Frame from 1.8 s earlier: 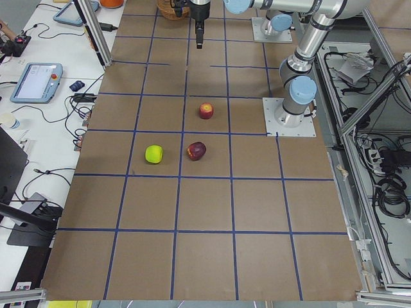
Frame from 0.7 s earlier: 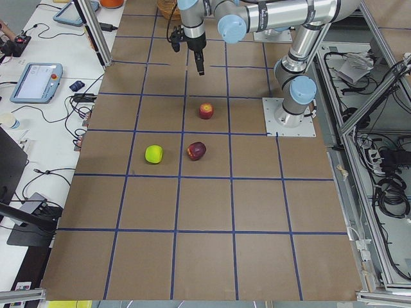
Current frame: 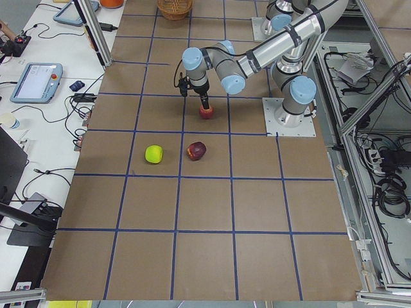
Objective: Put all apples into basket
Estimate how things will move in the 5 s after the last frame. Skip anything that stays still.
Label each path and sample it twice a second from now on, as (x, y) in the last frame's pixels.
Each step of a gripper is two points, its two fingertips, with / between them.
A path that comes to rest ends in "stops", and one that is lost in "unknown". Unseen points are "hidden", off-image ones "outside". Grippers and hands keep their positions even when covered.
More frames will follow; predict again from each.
red-yellow apple: (206, 111) (206, 111) (205, 108) (194, 78) (186, 63) (182, 63) (178, 64) stops
robot's left gripper: (207, 108)/(204, 93) (210, 114)/(207, 100) (207, 114)/(205, 103) (195, 82)/(191, 72) (189, 62)/(185, 52) (187, 62)/(181, 51) (180, 58)/(174, 44) (167, 71)/(164, 55) (174, 110)/(174, 95) (191, 146)/(190, 129) (201, 152)/(198, 135)
robot's right gripper: outside outside outside outside outside outside outside (188, 9)/(190, 0) (179, 30)/(183, 21) (174, 50)/(180, 41) (175, 60)/(181, 51)

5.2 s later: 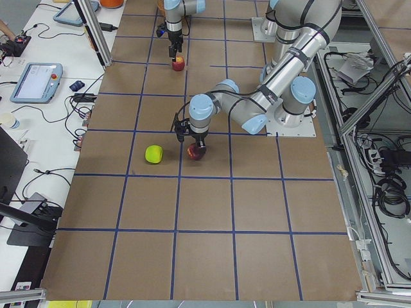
red-yellow apple: (178, 64) (177, 61) (176, 58) (175, 46) (173, 16) hidden hidden hidden hidden hidden hidden
dark red apple: (196, 151) (197, 151) (197, 151) (196, 143) (190, 114) (187, 89) (184, 64) (179, 54) (171, 59) (163, 64) hidden
robot's left gripper: (201, 151)/(197, 134) (198, 152)/(192, 136) (200, 158)/(193, 142) (197, 160)/(192, 147) (188, 120)/(184, 108) (179, 71)/(176, 60) (182, 59)/(180, 49) (183, 61)/(181, 49) (180, 60)/(180, 48) (170, 60)/(170, 48) (168, 78)/(170, 64)
robot's right gripper: (175, 62)/(181, 53) (177, 68)/(182, 59) (178, 70)/(182, 62) (174, 52)/(179, 45) (173, 18)/(177, 11) outside outside outside outside outside outside

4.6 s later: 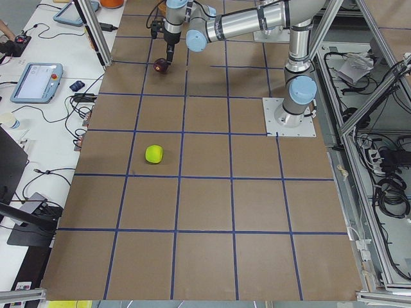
dark red apple: (161, 65) hidden hidden hidden (161, 69) (161, 69) (161, 69) (161, 69) (161, 62) (162, 47) (162, 35)
green apple: (153, 154) (153, 154) (153, 154) (153, 154) (153, 154) (153, 154) (153, 154) (153, 154) (155, 145) (160, 124) (166, 102)
robot's left gripper: (169, 63)/(169, 50) (169, 86)/(171, 72) (170, 123)/(175, 108) (161, 153)/(168, 137) (157, 167)/(164, 150) (156, 162)/(161, 145) (155, 160)/(159, 143) (151, 162)/(155, 144) (152, 162)/(155, 145) (150, 149)/(153, 134) (163, 106)/(165, 92)
robot's right gripper: outside (171, 2)/outside (168, 22)/(170, 15) (170, 43)/(168, 35) (173, 54)/(166, 46) (175, 65)/(166, 59) (172, 67)/(163, 61) (168, 70)/(159, 64) (169, 72)/(160, 67) (169, 67)/(161, 62) (167, 29)/(162, 24)

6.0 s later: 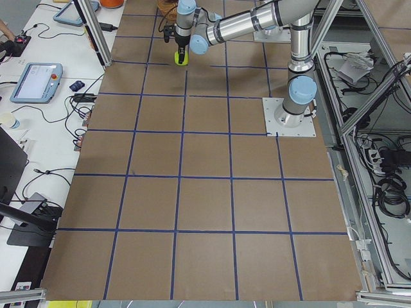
robot's left gripper: (182, 63)/(182, 52) (186, 64)/(186, 55) (187, 65)/(186, 55) (183, 63)/(182, 52) (195, 48)/(194, 37) (203, 47)/(201, 35) (206, 53)/(204, 39) stops
robot's right gripper: outside outside outside outside outside (173, 21)/(174, 12) (182, 43)/(183, 34) (184, 56)/(184, 48) (186, 65)/(186, 56) stops

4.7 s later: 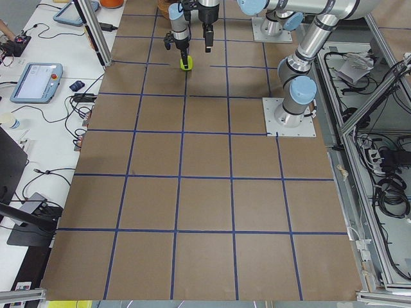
green apple: (186, 63) (180, 39) (174, 16) (174, 7) (174, 2) (176, 3) (178, 4) stops
robot's right gripper: (187, 69)/(187, 60) (181, 57)/(181, 50) (173, 23)/(175, 15) (172, 5)/outside (174, 6)/outside (177, 8)/(177, 1) (179, 3)/outside outside outside outside outside

